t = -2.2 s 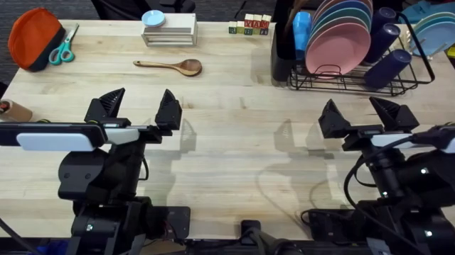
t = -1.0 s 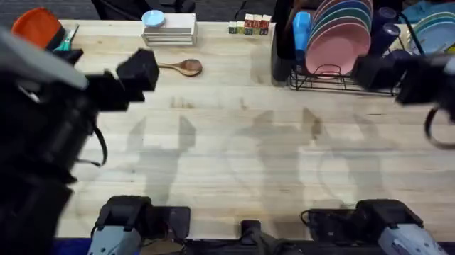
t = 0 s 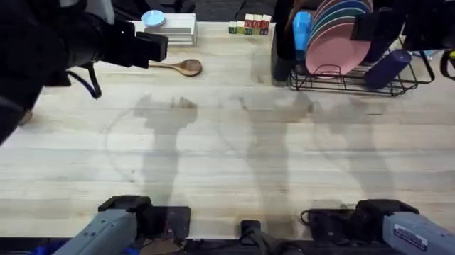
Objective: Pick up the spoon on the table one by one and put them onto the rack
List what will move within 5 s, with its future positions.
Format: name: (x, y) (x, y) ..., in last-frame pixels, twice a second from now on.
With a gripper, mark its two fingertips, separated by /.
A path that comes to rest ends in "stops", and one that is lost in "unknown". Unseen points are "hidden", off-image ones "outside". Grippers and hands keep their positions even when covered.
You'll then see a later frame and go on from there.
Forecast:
robot's left gripper: (104, 27)/(152, 40) (114, 12)/(150, 39) (136, 23)/(160, 52) (146, 37)/(166, 63) (156, 51)/(173, 74) (160, 54)/(175, 75) (160, 55)/(176, 76) (169, 67)/(174, 74) (173, 73)/(173, 73) (173, 73)/(173, 73) (165, 67)/(165, 67)

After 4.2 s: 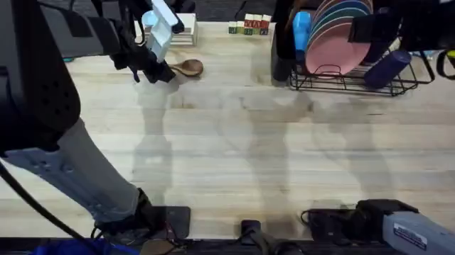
robot's left gripper: (173, 72)/(173, 73) (171, 74)/(171, 74) (163, 57)/(163, 57) (152, 38)/(170, 64) (156, 31)/(169, 60) (163, 47)/(171, 74) (160, 50)/(172, 74) (161, 55)/(176, 74) (164, 58)/(179, 75) (166, 61)/(181, 77) (172, 67)/(180, 75)

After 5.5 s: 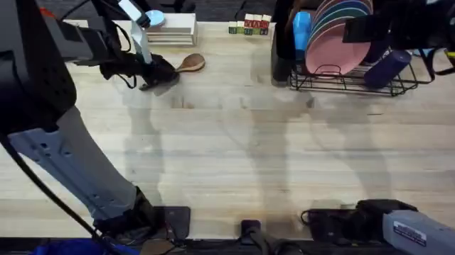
wooden spoon: (175, 71) (163, 76) (158, 67) (206, 40) (245, 18) hidden hidden hidden (332, 17) (327, 26) (318, 30)
robot's left gripper: (177, 72)/(177, 72) (166, 76)/(166, 76) (162, 66)/(162, 66) (192, 48)/(192, 49) (249, 15)/(249, 15) (293, 2)/(293, 2) outside (336, 4)/(336, 4) (341, 7)/(341, 7) (329, 24)/(329, 24) (316, 32)/(316, 32)
robot's right gripper: (351, 30)/(397, 28) (352, 29)/(397, 27) (351, 30)/(397, 27) (359, 18)/(408, 13) (371, 7)/(426, 2) (372, 7)/(427, 2) (390, 23)/(451, 17) (392, 27)/(454, 21) stops

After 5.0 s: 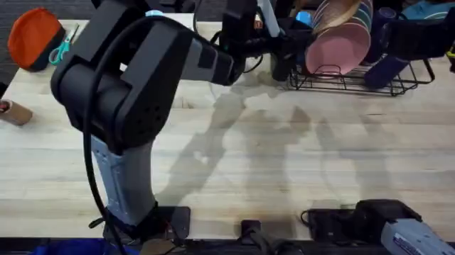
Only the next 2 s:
wooden spoon: (318, 30) (309, 33) (300, 31) (296, 30) (293, 30)
robot's left gripper: (316, 32)/(316, 32) (307, 39)/(307, 40) (299, 30)/(317, 48) (302, 29)/(317, 48) (280, 39)/(296, 54)

